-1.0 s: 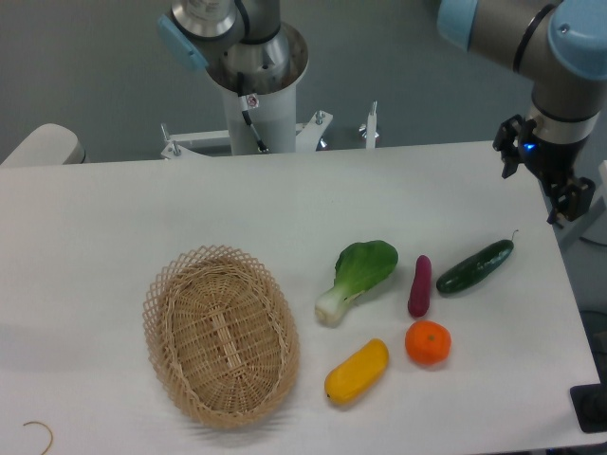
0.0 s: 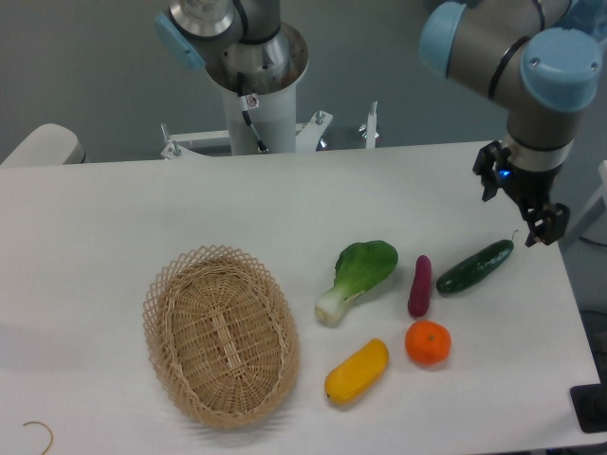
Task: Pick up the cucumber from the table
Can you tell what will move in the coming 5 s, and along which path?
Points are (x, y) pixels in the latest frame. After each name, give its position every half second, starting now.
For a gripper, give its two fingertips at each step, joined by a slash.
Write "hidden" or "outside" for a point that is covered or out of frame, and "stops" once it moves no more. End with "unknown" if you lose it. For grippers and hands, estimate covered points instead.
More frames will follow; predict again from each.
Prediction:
dark green cucumber: (475, 267) (475, 267) (475, 267) (475, 267) (475, 267) (476, 269) (476, 271) (477, 273) (487, 276) (482, 271) (435, 269)
gripper: (529, 241)/(490, 199) (504, 263)/(461, 228) (522, 291)/(479, 255) (543, 285)/(503, 250) (522, 277)/(481, 246) (515, 277)/(474, 247) (506, 277)/(468, 247) (490, 272)/(476, 261) (490, 271)/(482, 265) (517, 270)/(507, 264) (447, 252)/(437, 245)

